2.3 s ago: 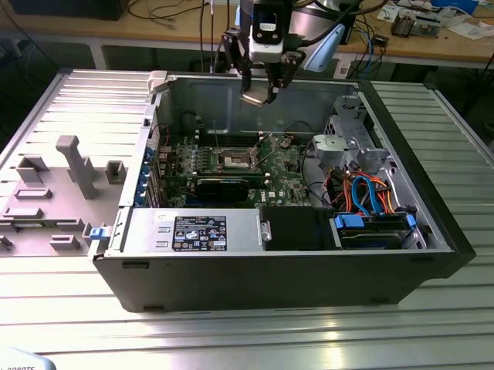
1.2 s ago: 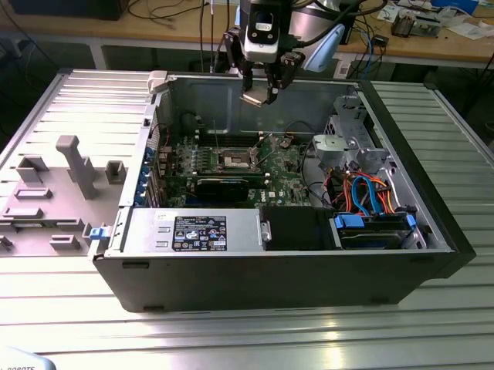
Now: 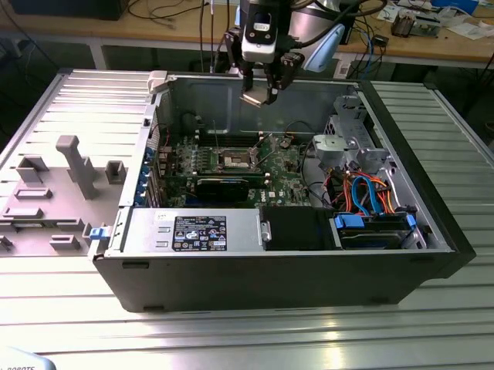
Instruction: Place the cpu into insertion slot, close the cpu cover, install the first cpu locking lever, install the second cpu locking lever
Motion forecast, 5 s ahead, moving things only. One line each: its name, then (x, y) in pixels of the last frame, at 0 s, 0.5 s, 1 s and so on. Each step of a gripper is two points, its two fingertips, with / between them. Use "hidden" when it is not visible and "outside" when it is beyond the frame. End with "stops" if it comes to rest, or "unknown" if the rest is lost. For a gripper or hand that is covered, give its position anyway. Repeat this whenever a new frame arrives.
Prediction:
silver CPU chip: (257, 96) (257, 97) (257, 98) (256, 99) (255, 101) (254, 103) (254, 106) (253, 108) (252, 110) (251, 112) (251, 115)
gripper: (269, 102)/(249, 92) (268, 102)/(249, 92) (266, 103)/(248, 92) (266, 106)/(249, 94) (265, 109)/(249, 97) (264, 112)/(249, 99) (262, 114)/(249, 101) (260, 117)/(249, 103) (259, 118)/(248, 104) (258, 121)/(248, 106) (256, 124)/(247, 110)

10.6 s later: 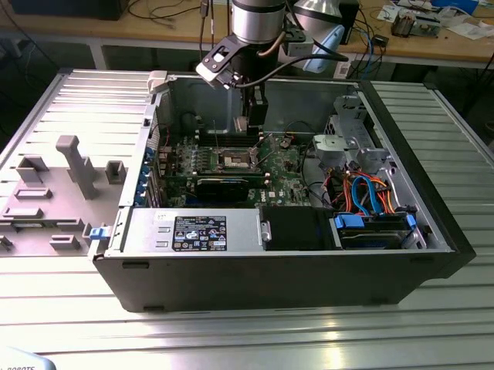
silver CPU chip: (249, 124) (248, 126) (248, 128) (247, 132) (246, 136) (243, 139) (241, 141) (241, 143) (240, 145) stops
gripper: (251, 133)/(248, 118) (251, 135)/(248, 120) (250, 137)/(248, 122) (249, 141)/(247, 127) (248, 146)/(246, 131) (244, 149)/(243, 134) (243, 150)/(242, 135) (243, 150)/(242, 135) (243, 150)/(242, 135) (243, 153)/(242, 138) (242, 158)/(241, 143)

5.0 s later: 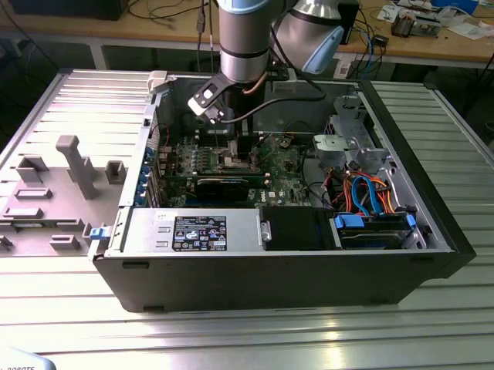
silver CPU chip: (240, 148) (239, 150) (238, 153) (237, 155) stops
gripper: (242, 158)/(241, 143) (242, 161)/(240, 146) (240, 165)/(239, 150) (239, 166)/(238, 151) stops

